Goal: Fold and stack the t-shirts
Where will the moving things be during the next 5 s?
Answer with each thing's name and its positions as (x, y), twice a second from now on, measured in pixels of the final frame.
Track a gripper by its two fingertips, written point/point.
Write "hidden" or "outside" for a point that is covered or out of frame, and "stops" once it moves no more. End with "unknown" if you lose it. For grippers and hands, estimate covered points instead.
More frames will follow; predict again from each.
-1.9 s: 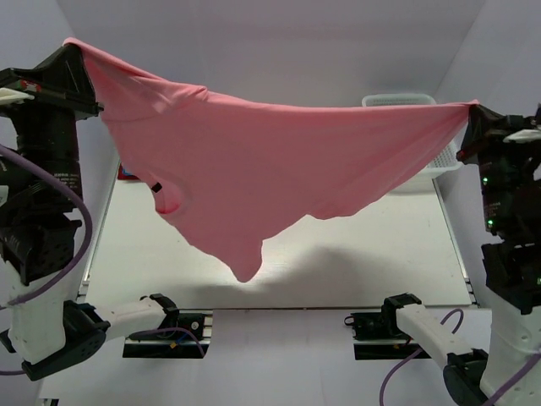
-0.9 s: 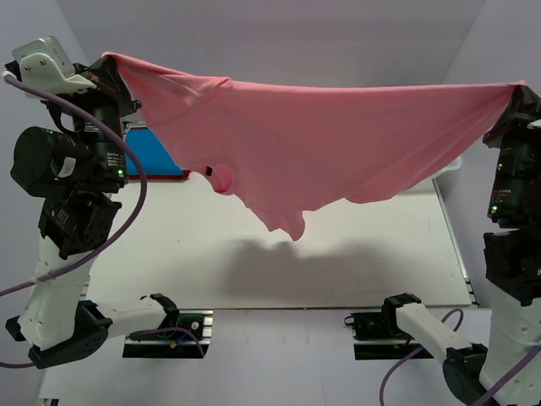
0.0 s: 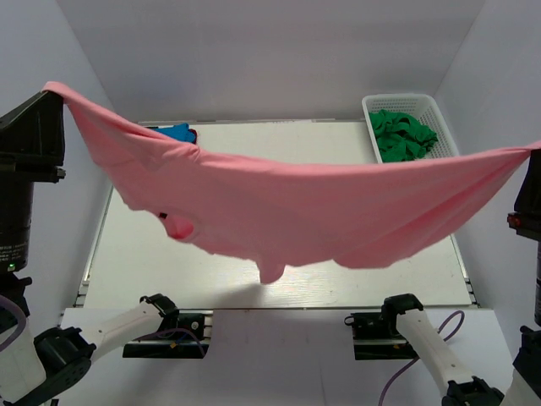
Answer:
pink t-shirt: (275, 199) (282, 243) (283, 255) (278, 224) (261, 160) (273, 161) (260, 194) (267, 228) (281, 222) (283, 211) (283, 192)
robot's left gripper: (59, 80)/(59, 80) (170, 120)/(170, 120) (199, 173)/(199, 173) (193, 144)/(193, 144) (149, 71)/(149, 71) (137, 75)/(137, 75) (97, 84)/(97, 84) (132, 108)/(132, 108) (191, 124)/(191, 124) (204, 118)/(204, 118) (209, 105)/(209, 105)
robot's right gripper: outside (426, 154)/(426, 154) (372, 189)/(372, 189) (379, 156)/(379, 156) (411, 106)/(411, 106) (428, 114)/(428, 114) (458, 132)/(458, 132) (452, 153)/(452, 153) (396, 155)/(396, 155) (377, 145)/(377, 145) (364, 116)/(364, 116)

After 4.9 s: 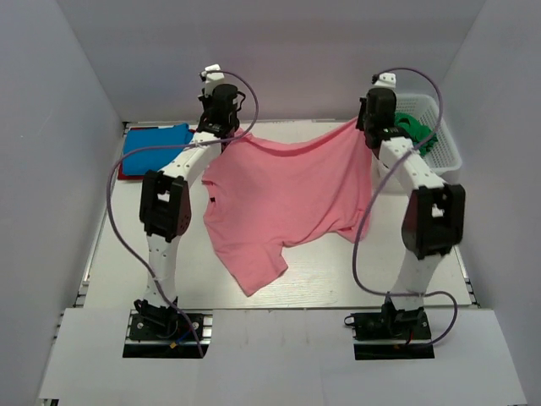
pink t-shirt: (283, 192) (279, 191) (278, 191) (278, 191) (278, 191) (281, 195) (285, 199) (285, 203) (281, 207) stops
robot's left gripper: (208, 104)/(208, 104) (198, 115)/(221, 109) (225, 153)/(250, 148) (237, 219)/(260, 214) (233, 224)/(256, 218) (225, 224)/(248, 215) (217, 222)/(240, 213) (215, 221)/(238, 212) (204, 228)/(229, 221) (217, 193)/(242, 187) (229, 170)/(252, 167)
robot's right gripper: (366, 117)/(366, 117) (339, 118)/(363, 118) (341, 172)/(363, 177) (343, 217)/(359, 223) (351, 223)/(351, 223) (374, 227)/(374, 227) (403, 238)/(403, 238) (399, 249)/(399, 249) (372, 229)/(397, 243) (343, 213)/(367, 220) (341, 191)/(365, 195)

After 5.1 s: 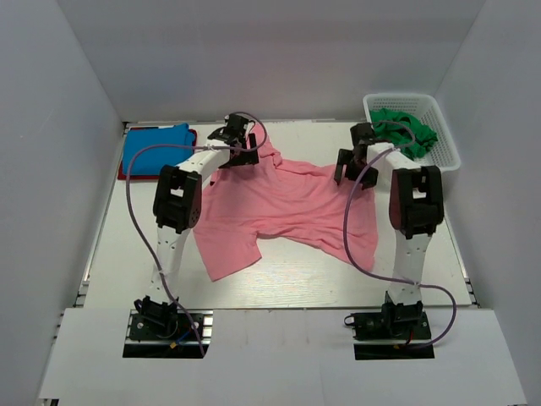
pink t-shirt: (278, 206) (273, 192) (270, 184) (270, 184) (270, 184) (270, 184) (270, 178) (272, 175) (273, 174) (252, 168) (229, 194)
robot's left gripper: (228, 167)/(251, 163) (214, 159)/(236, 152) (216, 152)/(241, 147) (211, 259)/(236, 254) (218, 271)/(236, 266) (234, 266)/(234, 266) (228, 232)/(228, 232) (210, 219)/(210, 219) (175, 140)/(175, 140) (130, 86)/(130, 86) (37, 99)/(37, 99)
robot's right gripper: (339, 183)/(363, 188) (332, 153)/(354, 156) (317, 152)/(341, 147) (337, 225)/(363, 225) (348, 235)/(366, 239) (352, 233)/(359, 235) (355, 217)/(355, 217) (370, 204)/(370, 204) (389, 180)/(389, 180) (417, 147)/(417, 147) (451, 157)/(451, 157)

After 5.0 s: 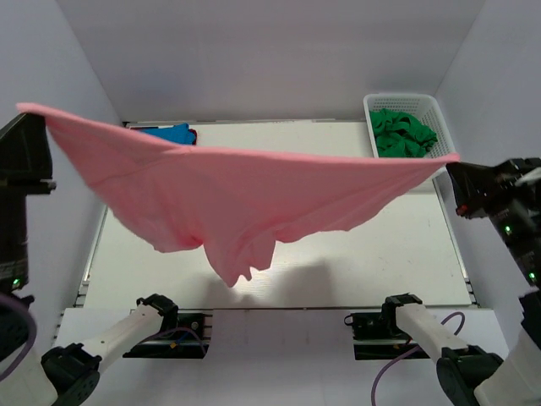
pink t-shirt: (228, 193) (238, 235) (257, 246) (271, 234) (271, 220) stops
robot's left gripper: (37, 99)/(37, 99) (69, 120)/(69, 120) (207, 132)/(207, 132) (223, 133)/(223, 133) (207, 127)/(231, 123) (213, 148)/(238, 143) (225, 221)/(247, 214) (224, 230)/(246, 222) (221, 228)/(244, 218) (219, 228)/(242, 219) (217, 231)/(241, 223)
robot's right gripper: (451, 157)/(451, 157) (442, 187)/(442, 187) (377, 196)/(377, 196) (361, 168)/(361, 168) (343, 137)/(367, 139) (345, 183)/(370, 190) (364, 249)/(379, 258) (371, 251)/(371, 251) (393, 258)/(393, 258) (373, 246)/(388, 254) (373, 245)/(385, 256)

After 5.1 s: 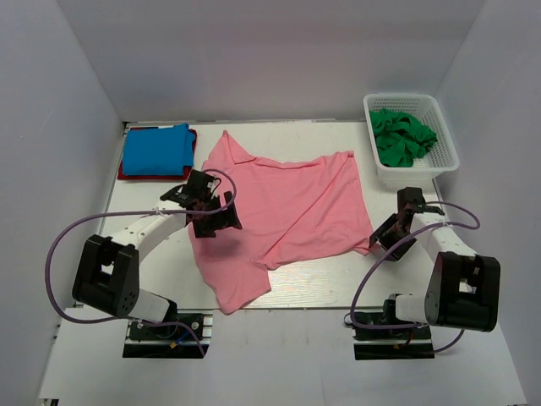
pink t-shirt: (271, 218) (271, 218) (271, 218) (271, 218) (272, 218) (274, 217) (283, 216) stops
robot's left gripper: (216, 235)/(241, 227) (218, 253)/(242, 244) (221, 252)/(244, 243) (221, 252)/(244, 243) (222, 252)/(244, 243) (221, 252)/(244, 243) (222, 252)/(245, 243) (216, 249)/(241, 242) (231, 241)/(256, 239) (257, 290)/(280, 292) (237, 309)/(262, 309)
robot's right gripper: (371, 246)/(383, 258) (374, 246)/(375, 248) (374, 241)/(382, 252) (372, 236)/(379, 248) (372, 241)/(376, 249) (388, 208)/(388, 208) (391, 241)/(392, 241) (392, 224)/(407, 237) (342, 211)/(364, 220) (342, 208)/(363, 218) (343, 206)/(364, 217)

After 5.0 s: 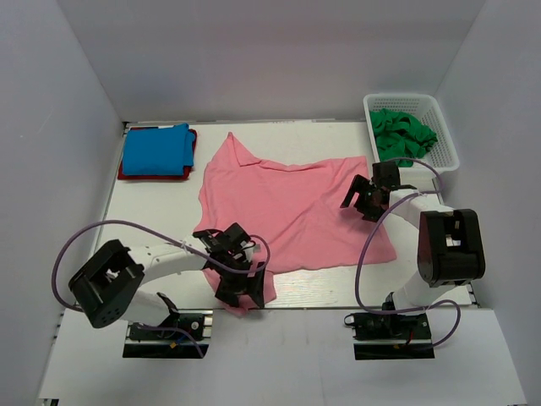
pink t-shirt: (284, 219) (282, 223) (281, 224) (275, 218) (265, 201) stops
robot's left gripper: (237, 309)/(262, 309) (260, 238)/(288, 242) (224, 186)/(249, 183) (221, 168)/(243, 162) (220, 147)/(241, 140) (226, 141)/(247, 134) (198, 227)/(221, 212) (192, 284)/(212, 265) (201, 279)/(201, 279) (205, 276)/(205, 276) (206, 280)/(206, 280)
robot's right gripper: (343, 206)/(364, 217) (338, 188)/(361, 194) (328, 172)/(353, 171) (324, 166)/(347, 164) (320, 152)/(342, 152) (312, 134)/(334, 132) (336, 200)/(360, 207) (345, 228)/(368, 242) (349, 235)/(369, 249) (358, 241)/(364, 246) (370, 254)/(370, 254)

